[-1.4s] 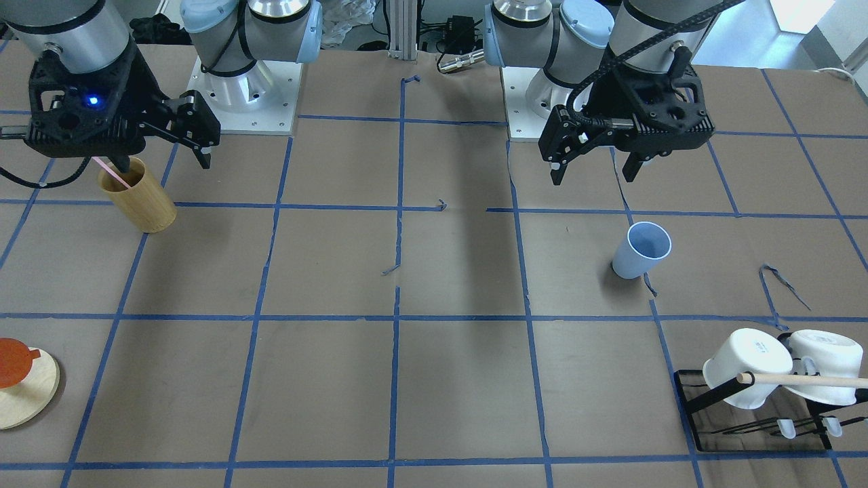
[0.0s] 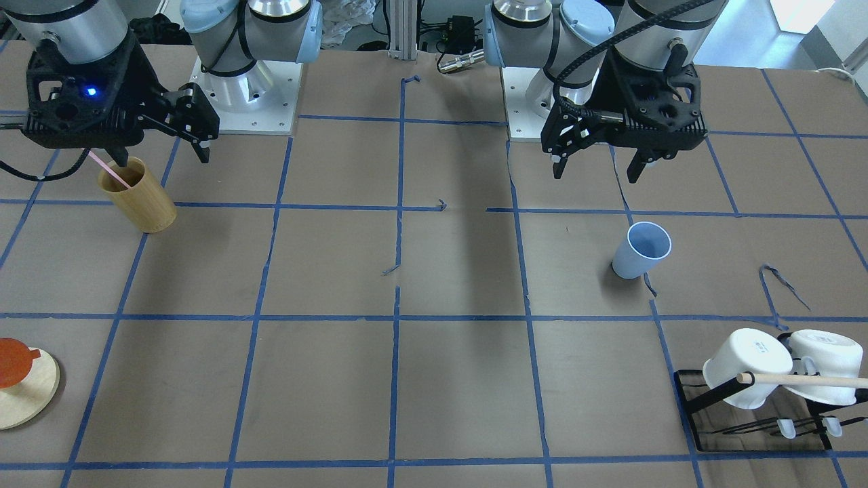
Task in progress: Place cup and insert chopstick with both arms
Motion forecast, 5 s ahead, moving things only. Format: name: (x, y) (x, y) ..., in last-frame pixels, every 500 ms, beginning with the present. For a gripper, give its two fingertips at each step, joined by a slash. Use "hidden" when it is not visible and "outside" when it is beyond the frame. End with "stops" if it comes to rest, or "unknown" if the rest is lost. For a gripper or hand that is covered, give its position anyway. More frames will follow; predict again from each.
light blue cup: (642, 249) (642, 249) (642, 249) (642, 249) (642, 249) (642, 249) (638, 248) (631, 245) (624, 243) (551, 225) (492, 217)
robot's left gripper: (626, 179)/(559, 175) (626, 178)/(559, 175) (636, 179)/(570, 174) (696, 195)/(636, 189) (721, 215)/(672, 213) (708, 231)/(663, 231) (688, 239)/(651, 240) (668, 250)/(650, 250) (644, 241)/(642, 241) (575, 222)/(573, 222) (490, 203)/(488, 203)
robot's right gripper: (203, 158)/(129, 161) (204, 156)/(129, 159) (204, 155)/(130, 158) (203, 157)/(129, 160) (166, 160)/(92, 160) (117, 133)/(49, 137) (96, 122)/(33, 129) (95, 127)/(44, 131) (91, 127)/(59, 129) (91, 126)/(66, 128) (94, 126)/(71, 128)

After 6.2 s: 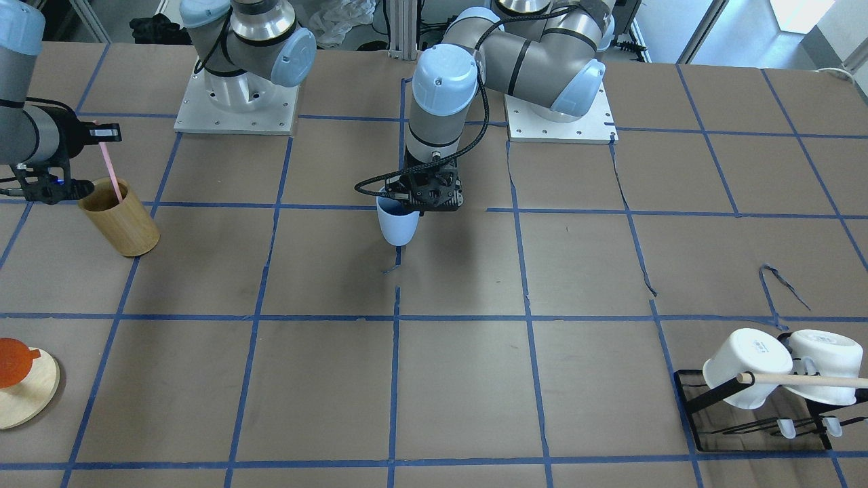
pink chopstick: (117, 190) (120, 185) (119, 183) (108, 186) (97, 190) (206, 183) (320, 177) (373, 183) (387, 184) (391, 187) (390, 191)
tan bamboo holder: (119, 218) (122, 221) (124, 226) (123, 236) (122, 245) stops
robot's left gripper: (418, 211)/(416, 211) (417, 214)/(415, 214) (420, 215)/(412, 215) (431, 216)/(397, 217) (498, 214)/(441, 212) (582, 203)/(521, 198) (616, 180)/(554, 177) stops
robot's right gripper: (111, 133)/(105, 134) (124, 132)/(119, 132) (120, 127)/(115, 126) (97, 121)/(92, 121) (114, 123)/(108, 122) (225, 132)/(221, 130) (335, 122)/(332, 119) (384, 137)/(382, 133) (400, 136)/(399, 132) (403, 134)/(401, 130) (406, 136)/(400, 121)

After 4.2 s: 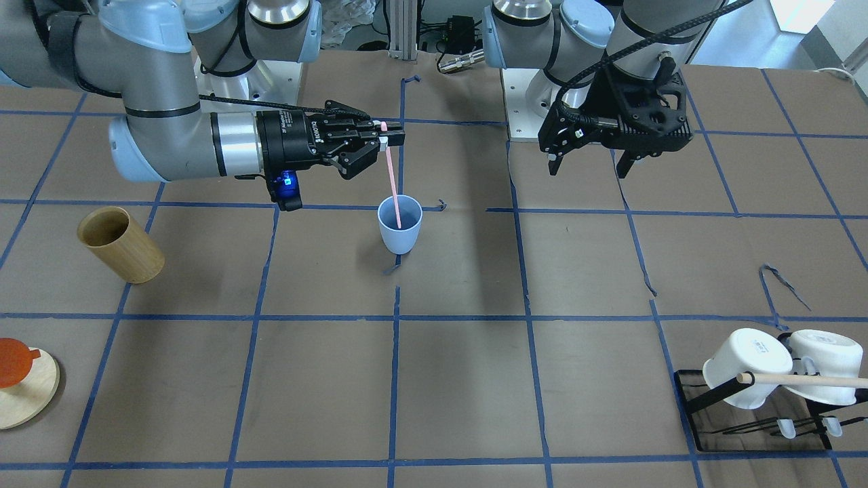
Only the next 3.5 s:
robot's right gripper: (402, 135)/(400, 131) (404, 133)/(402, 128) (406, 141)/(395, 115) (382, 130)/(360, 102) (286, 150)/(240, 125) (214, 174)/(150, 157) (211, 177)/(142, 171) (232, 176)/(162, 172)

